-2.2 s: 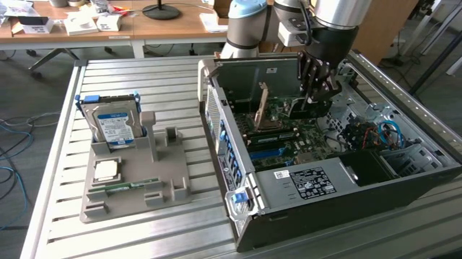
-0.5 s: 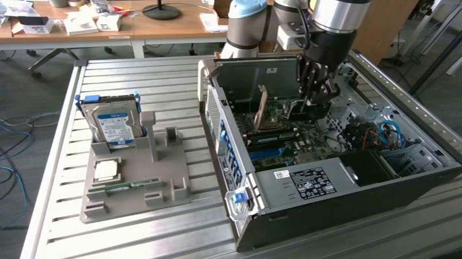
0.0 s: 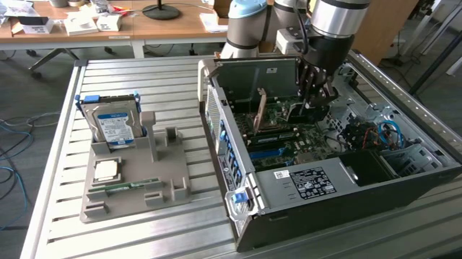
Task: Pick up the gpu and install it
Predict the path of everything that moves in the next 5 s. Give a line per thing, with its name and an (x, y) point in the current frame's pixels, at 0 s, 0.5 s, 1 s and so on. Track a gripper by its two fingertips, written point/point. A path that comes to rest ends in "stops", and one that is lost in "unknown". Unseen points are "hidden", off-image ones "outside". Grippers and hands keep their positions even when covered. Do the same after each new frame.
graphics card with metal bracket: (290, 114) (289, 116) (288, 117) (288, 118) (287, 119) (287, 121) (286, 122) (285, 123) (284, 124) (282, 125) (281, 127)
gripper: (301, 107)/(304, 112) (300, 109)/(303, 114) (300, 110)/(303, 115) (299, 110)/(302, 115) (298, 112)/(301, 117) (298, 114)/(301, 119) (298, 115)/(302, 120) (298, 116)/(301, 121) (296, 117)/(299, 122) (295, 118)/(298, 123) (293, 120)/(296, 125)

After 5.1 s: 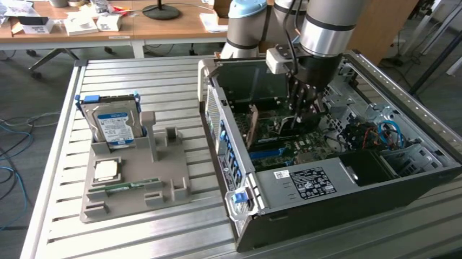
graphics card with metal bracket: (281, 127) (279, 129) (278, 131) (277, 132) (276, 132) (275, 133) (274, 134) (273, 135) (272, 136) stops
gripper: (293, 120)/(296, 125) (291, 122)/(294, 127) (289, 124)/(292, 129) (288, 126)/(291, 131) (288, 126)/(291, 131) (286, 126)/(289, 132) (285, 128)/(287, 133) (283, 130)/(286, 135) stops

